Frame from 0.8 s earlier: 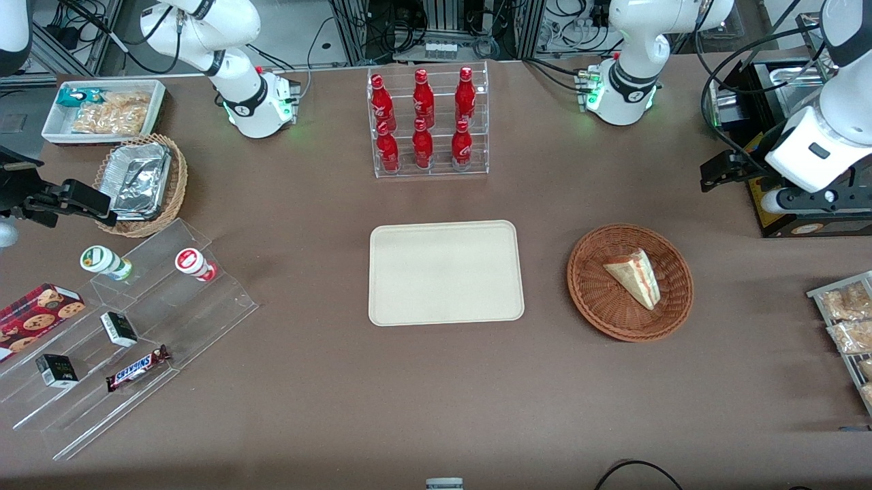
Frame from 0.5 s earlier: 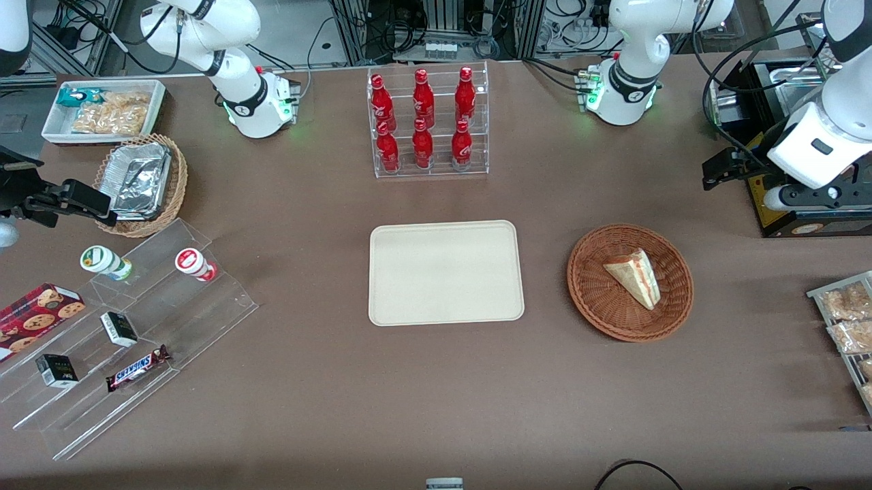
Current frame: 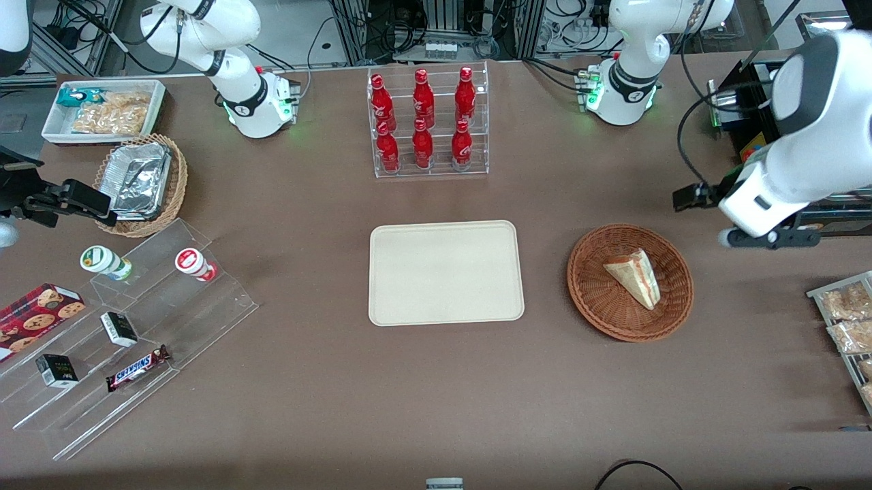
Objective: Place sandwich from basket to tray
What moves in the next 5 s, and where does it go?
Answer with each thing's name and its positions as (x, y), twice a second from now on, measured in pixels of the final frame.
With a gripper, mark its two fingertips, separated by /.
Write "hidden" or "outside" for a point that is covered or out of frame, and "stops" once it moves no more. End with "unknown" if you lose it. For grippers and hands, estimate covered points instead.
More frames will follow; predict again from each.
triangular sandwich: (634, 278) (634, 278) (634, 278) (634, 278) (634, 282) (599, 291) (528, 288) (464, 277) (439, 274) stops
gripper: (678, 207)/(728, 206) (645, 246)/(687, 244) (633, 268)/(662, 250) (621, 276)/(643, 253) (628, 274)/(636, 266) (601, 272)/(607, 269) (521, 268)/(527, 267) (457, 256)/(463, 256) (437, 256)/(444, 255) (423, 262)/(456, 258) (477, 264)/(517, 252)

